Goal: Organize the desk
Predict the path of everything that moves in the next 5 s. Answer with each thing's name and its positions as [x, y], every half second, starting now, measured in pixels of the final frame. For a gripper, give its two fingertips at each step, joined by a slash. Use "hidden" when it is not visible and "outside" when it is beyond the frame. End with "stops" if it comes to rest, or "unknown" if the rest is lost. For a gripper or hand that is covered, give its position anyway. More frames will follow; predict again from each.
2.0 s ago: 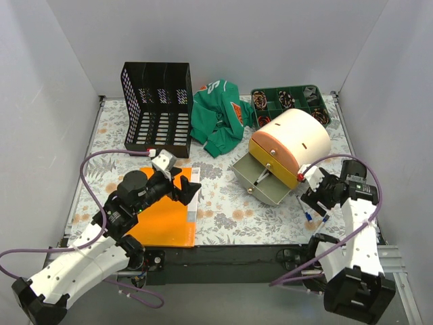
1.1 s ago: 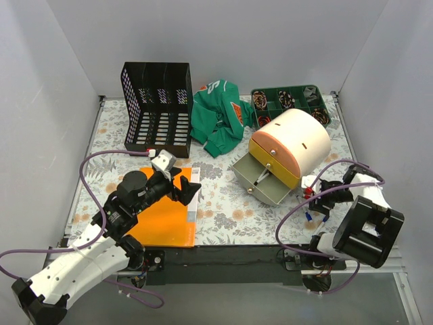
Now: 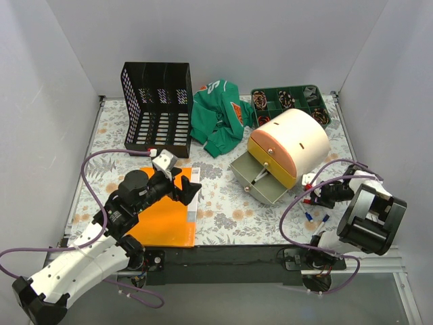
red-capped marker: [316, 202] hidden [280, 208] [270, 202] [260, 198] [260, 198] [259, 189] [257, 180] [262, 176] [267, 183] [267, 183]
robot's left gripper: [182, 170]/[201, 184] [195, 177]/[210, 195] [219, 186]/[226, 196] [229, 199]/[237, 197] [240, 199]/[249, 197] [249, 200]/[253, 199] [252, 199]/[253, 199] [244, 184]/[246, 184] [246, 176]/[254, 175] [235, 159]/[248, 162] [177, 161]/[200, 170]
robot's right gripper: [311, 201]/[311, 201] [317, 198]/[317, 197] [289, 208]/[289, 208] [264, 202]/[264, 202] [255, 198]/[255, 197] [254, 197]/[254, 197] [255, 203]/[254, 191] [276, 184]/[282, 166] [282, 181]/[291, 162] [297, 189]/[308, 171] [309, 216]/[317, 199]

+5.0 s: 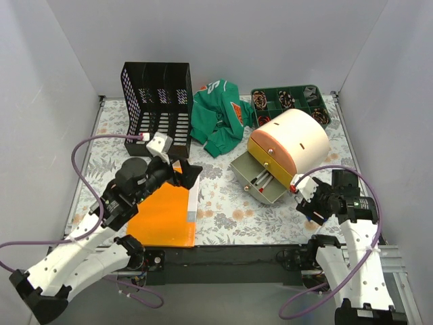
blue-capped marker: [304, 209] hidden hidden [300, 211] [292, 210] [279, 206] [270, 184] [261, 182] stops
robot's left gripper: [180, 156]/[202, 166] [171, 164]/[194, 174] [170, 163]/[193, 173] [170, 163]/[193, 173] [170, 163]/[193, 172] [170, 163]/[193, 172] [169, 163]/[193, 172] [169, 163]/[193, 172] [168, 163]/[192, 172] [171, 163]/[193, 174] [173, 164]/[195, 175]
robot's right gripper: [309, 214]/[317, 197] [305, 223]/[310, 208] [305, 219]/[309, 206] [306, 211]/[306, 211] [300, 211]/[300, 211] [285, 208]/[285, 208] [274, 190]/[274, 190] [269, 185]/[271, 178] [285, 190]/[287, 183] [320, 198]/[323, 195] [321, 215]/[330, 208]

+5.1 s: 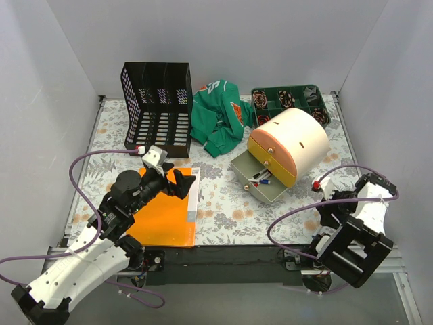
white marker with dark cap: [321, 225] [321, 225] hidden [317, 224] [310, 220] [298, 211] [282, 190] [268, 174] [263, 172] stops
robot's left gripper: [173, 164]/[195, 175] [173, 164]/[195, 175] [173, 163]/[195, 174] [173, 163]/[195, 174] [174, 163]/[195, 174] [170, 163]/[193, 172] [170, 164]/[193, 173] [184, 172]/[204, 177] [207, 189]/[225, 189] [217, 190]/[233, 190] [232, 188]/[235, 189]
robot's right gripper: [321, 223]/[327, 212] [325, 225]/[325, 209] [321, 233]/[319, 220] [321, 225]/[321, 225] [312, 216]/[312, 216] [300, 210]/[300, 210] [277, 192]/[277, 192] [275, 172]/[275, 172] [268, 170]/[270, 167] [266, 176]/[269, 171] [268, 167]/[268, 167]

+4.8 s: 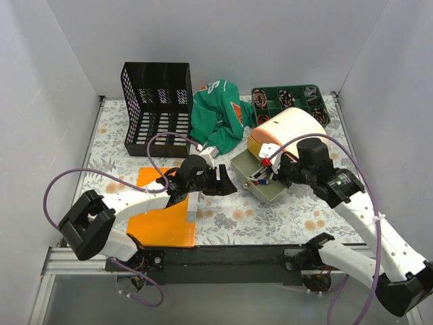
orange folder: [164, 207] [164, 207] [164, 207] [164, 207] [164, 207] [164, 207] [164, 207] [162, 204] [175, 203] [191, 193] [202, 187]
grey-green drawer: [260, 176] [261, 176] [266, 173] [271, 171] [270, 171] [269, 171] [269, 171] [269, 171] [269, 171] [269, 171] hidden
robot's left gripper: [225, 189]/[236, 189] [237, 188]/[239, 188] [253, 173]/[256, 173] [259, 165]/[265, 165] [232, 155]/[247, 159] [169, 158]/[195, 163] [136, 158]/[165, 156] [134, 159]/[162, 157] [134, 159]/[162, 157] [151, 174]/[169, 166] [166, 209]/[182, 193]
robot's right gripper: [265, 172]/[265, 172] [284, 158]/[284, 158] [292, 157]/[292, 157] [293, 158]/[293, 158] [283, 165]/[283, 165] [241, 206]/[236, 188] [207, 216]/[192, 204] [194, 213]/[188, 208] [199, 219]/[199, 219] [208, 211]/[208, 211] [214, 203]/[214, 203]

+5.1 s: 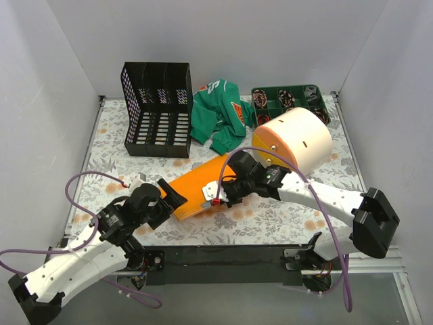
orange folder: [205, 186] [208, 186] [211, 187] [209, 179] [210, 171] [217, 171] [223, 171] [227, 170] [230, 169] [230, 174] [176, 139]
robot's left gripper: [168, 215]/[185, 198] [177, 222]/[193, 206] [184, 209]/[192, 201] [181, 192]/[182, 191] [190, 176]/[192, 178] [195, 179]/[197, 181] [197, 175]/[199, 178] [184, 161]/[202, 181] [179, 172]/[195, 195] [209, 184]/[211, 191] [174, 163]/[177, 164]
robot's right gripper: [215, 203]/[215, 203] [218, 202]/[218, 202] [216, 207]/[216, 207] [221, 214]/[221, 214] [238, 144]/[238, 144] [234, 171]/[231, 146] [232, 176]/[229, 164] [236, 170]/[236, 170] [245, 168]/[245, 168] [245, 169]/[245, 169] [255, 164]/[257, 136]

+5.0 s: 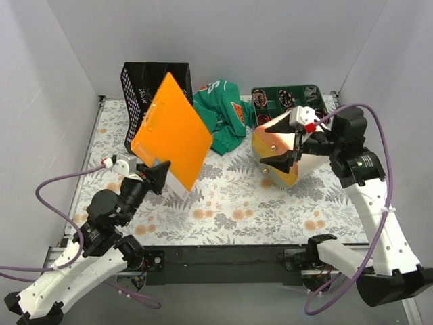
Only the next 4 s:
orange folder: [172, 136] [168, 99] [169, 84] [169, 84] [171, 88] [172, 89] [173, 91] [168, 97] [167, 97]
robot's left gripper: [167, 159]/[170, 160] [157, 121]/[162, 121] [162, 100]/[166, 100] [162, 93]/[165, 93] [165, 102]/[168, 102] [167, 101]/[170, 102] [165, 102]/[175, 106] [139, 92]/[165, 97] [132, 129]/[156, 131]
robot's right gripper: [259, 158]/[264, 130] [259, 173]/[264, 150] [259, 179]/[263, 154] [259, 179]/[263, 154] [259, 179]/[263, 154] [259, 179]/[263, 154] [259, 179]/[263, 154] [268, 164]/[280, 141] [321, 131]/[353, 123]

